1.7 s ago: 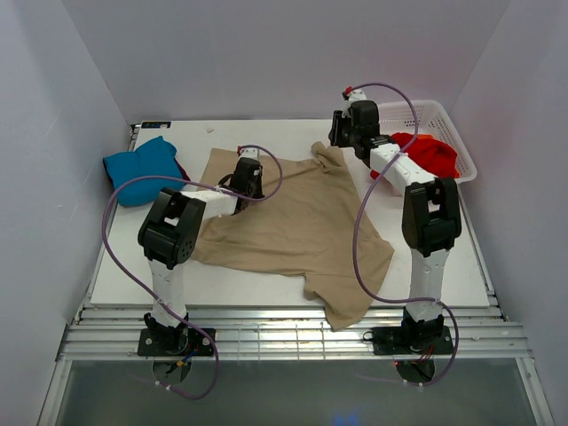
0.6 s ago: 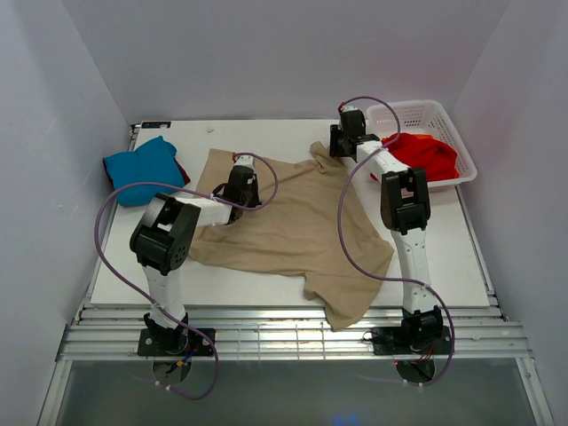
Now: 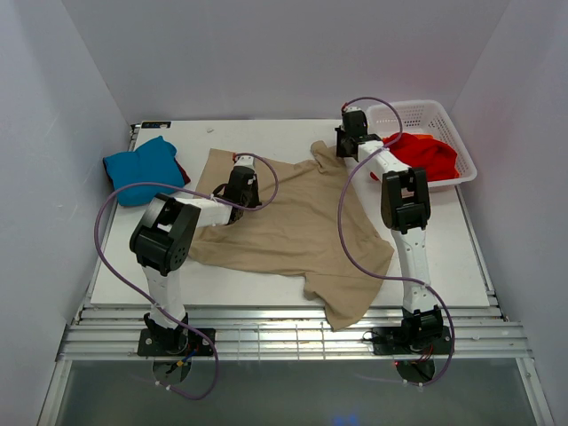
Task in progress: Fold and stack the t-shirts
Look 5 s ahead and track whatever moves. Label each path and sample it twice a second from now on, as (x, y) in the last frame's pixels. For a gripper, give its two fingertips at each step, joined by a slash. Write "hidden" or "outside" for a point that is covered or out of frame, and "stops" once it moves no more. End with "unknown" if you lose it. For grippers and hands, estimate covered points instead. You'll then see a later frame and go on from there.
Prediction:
robot's left gripper: (255, 196)/(255, 196) (255, 197)/(255, 197) (249, 195)/(249, 195) (230, 195)/(230, 195) (230, 196)/(230, 196) (230, 200)/(230, 200) (229, 202)/(229, 202) (229, 203)/(229, 203) (230, 204)/(230, 204) (232, 201)/(232, 201) (240, 185)/(240, 185)
robot's right gripper: (343, 150)/(343, 150) (356, 125)/(356, 125) (370, 120)/(371, 120) (360, 96)/(370, 96) (347, 157)/(358, 157) (334, 174)/(344, 173) (327, 179)/(332, 179) (338, 180)/(339, 180) (360, 163)/(360, 163) (350, 158)/(364, 156) (328, 148)/(329, 148)

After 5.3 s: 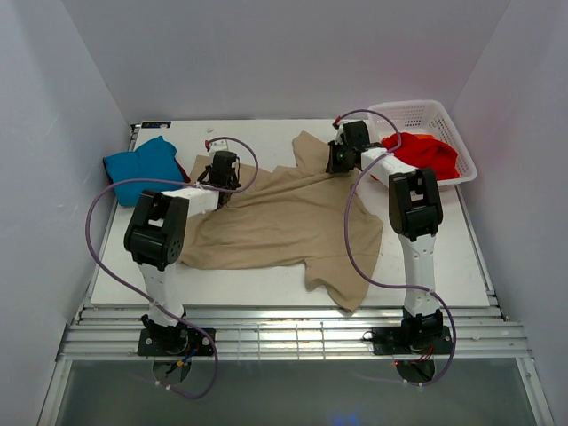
robot's left gripper: (228, 180)/(228, 180) (216, 174)/(216, 174) (221, 166)/(221, 166) (221, 146)/(223, 145) (240, 175)/(250, 173) (222, 162)/(232, 160) (205, 132)/(215, 130) (190, 147)/(201, 145) (190, 146)/(201, 144) (193, 151)/(203, 148) (188, 147)/(199, 144)
robot's right gripper: (328, 169)/(328, 169) (337, 165)/(337, 165) (351, 149)/(351, 149) (353, 141)/(361, 142) (354, 180)/(368, 179) (352, 177)/(364, 176) (344, 128)/(360, 127) (342, 140)/(361, 138) (340, 142)/(359, 141) (347, 143)/(347, 143) (346, 143)/(347, 143)

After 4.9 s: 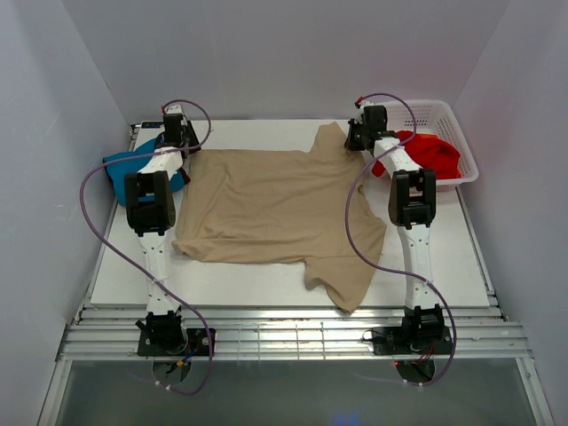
tan t-shirt: (289, 212) (289, 212) (289, 211) (288, 206) (288, 215) (288, 222) (288, 224) stops
robot's left gripper: (188, 147)/(198, 143) (191, 150)/(197, 147) (196, 143)/(196, 143) (196, 137)/(196, 137) (193, 156)/(193, 156) (185, 166)/(185, 166) (185, 192)/(185, 192) (183, 191)/(183, 191) (180, 191)/(180, 191) (174, 190)/(178, 189) (167, 192)/(180, 187)
robot's right gripper: (346, 143)/(347, 143) (346, 143)/(347, 143) (346, 141)/(347, 141) (353, 114)/(354, 114) (344, 154)/(345, 154) (348, 167)/(348, 167) (359, 182)/(359, 182) (367, 193)/(367, 193) (368, 205)/(368, 205) (367, 207)/(368, 207) (360, 187)/(378, 185)

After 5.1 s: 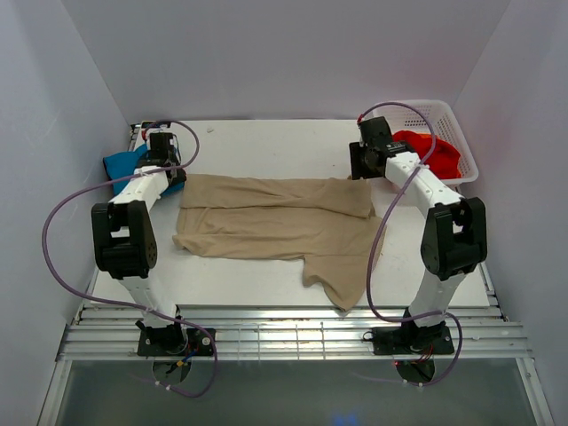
robot's left gripper: (168, 184)/(179, 180) (180, 187)/(186, 185) (181, 182)/(187, 179) (182, 182)/(187, 179) (182, 182)/(187, 180) (185, 187)/(190, 185) (187, 190)/(191, 188) (188, 194)/(192, 193) (188, 199)/(192, 197) stops
robot's right gripper: (358, 175)/(375, 173) (361, 188)/(375, 186) (370, 194)/(372, 194) (367, 193)/(375, 192) (367, 192)/(368, 192) (375, 176)/(375, 176) (365, 228)/(365, 228) (361, 250)/(362, 250) (344, 223)/(356, 221) (330, 214)/(339, 213) (330, 213)/(339, 211)

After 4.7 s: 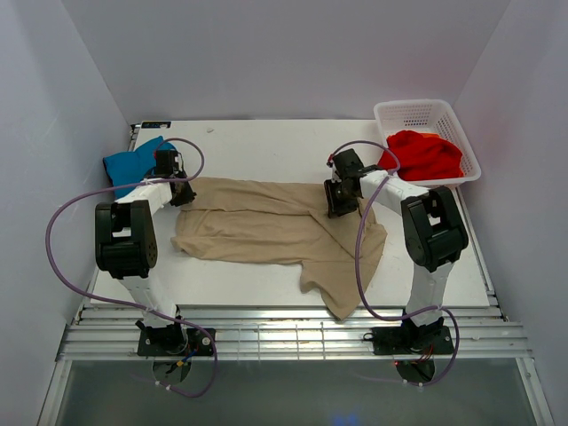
robot's left gripper: (187, 201)/(192, 199) (187, 201)/(192, 199) (187, 201)/(192, 199) (188, 201)/(192, 199) (189, 202)/(193, 200) (190, 201)/(194, 199) (198, 179)/(201, 177) (210, 184)/(213, 183) (211, 183)/(214, 183) (212, 180)/(212, 180) (208, 181)/(208, 181)
robot's right gripper: (330, 214)/(339, 213) (331, 209)/(341, 207) (334, 210)/(337, 209) (331, 207)/(332, 207) (324, 249)/(325, 248) (307, 250)/(318, 246) (330, 198)/(345, 194) (351, 197)/(365, 193) (358, 199)/(366, 196) (373, 196)/(373, 196) (397, 190)/(398, 190)

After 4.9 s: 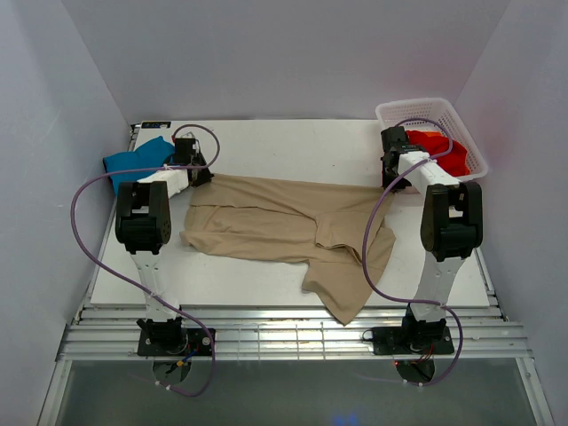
tan t-shirt: (298, 233) (297, 231) (296, 226) (295, 217) (294, 216) (292, 218) (292, 218) (292, 218) (292, 215) (292, 210) (297, 200)
robot's left gripper: (209, 181)/(209, 181) (201, 184)/(201, 184) (197, 185)/(197, 185) (195, 186)/(195, 186) (194, 185)/(194, 185) (192, 186)/(192, 186) (192, 185)/(192, 185) (194, 185)/(194, 185) (195, 181)/(195, 181) (198, 172)/(198, 172) (206, 162)/(206, 162)
robot's right gripper: (397, 190)/(398, 190) (394, 187)/(400, 188) (386, 167)/(395, 169) (388, 152)/(397, 153) (394, 151)/(409, 153) (418, 138)/(433, 142) (391, 142)/(393, 142) (344, 146)/(345, 146) (346, 174)/(346, 174) (353, 171)/(353, 171) (365, 164)/(366, 165)

